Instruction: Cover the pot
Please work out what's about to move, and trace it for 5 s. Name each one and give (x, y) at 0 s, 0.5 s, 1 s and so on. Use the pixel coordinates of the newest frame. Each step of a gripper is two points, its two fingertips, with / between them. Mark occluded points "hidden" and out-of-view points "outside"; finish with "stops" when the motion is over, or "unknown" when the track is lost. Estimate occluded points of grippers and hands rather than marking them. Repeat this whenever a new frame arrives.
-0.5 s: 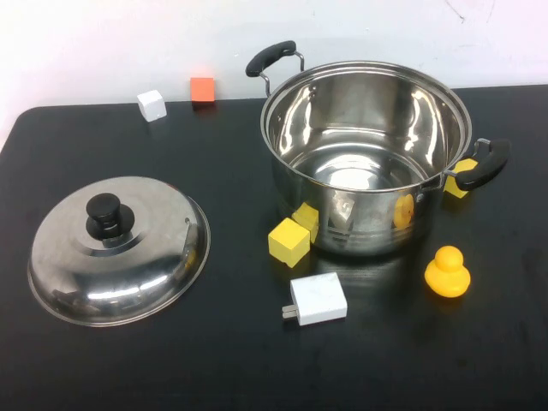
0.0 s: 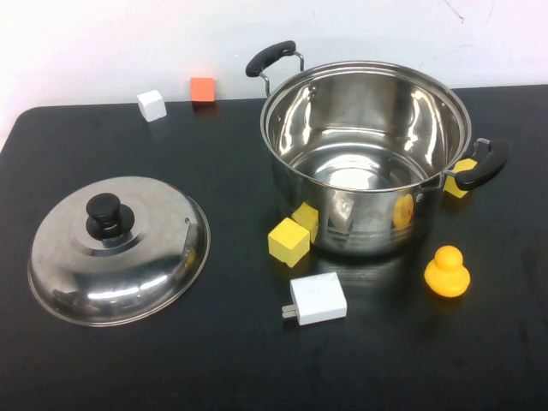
steel lid with black knob: (119, 250) (119, 250) (119, 250) (119, 250) (119, 250) (119, 250) (118, 251) (116, 253) (152, 129) (305, 77) (362, 108)
robot's left gripper: outside outside outside outside outside (41, 144)/(76, 145) (96, 185)/(142, 189) (102, 191)/(129, 192) outside (355, 12)/(390, 20) (383, 56)/(415, 62)

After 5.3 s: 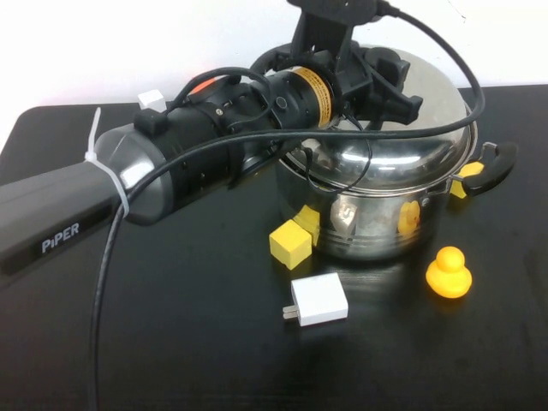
robot's left gripper: (399, 61)/(431, 70) (402, 69)/(433, 75) (382, 58)/(433, 69) outside (130, 41)/(131, 41) (85, 221)/(85, 221) (69, 206)/(69, 206) outside outside outside (6, 409)/(6, 409)

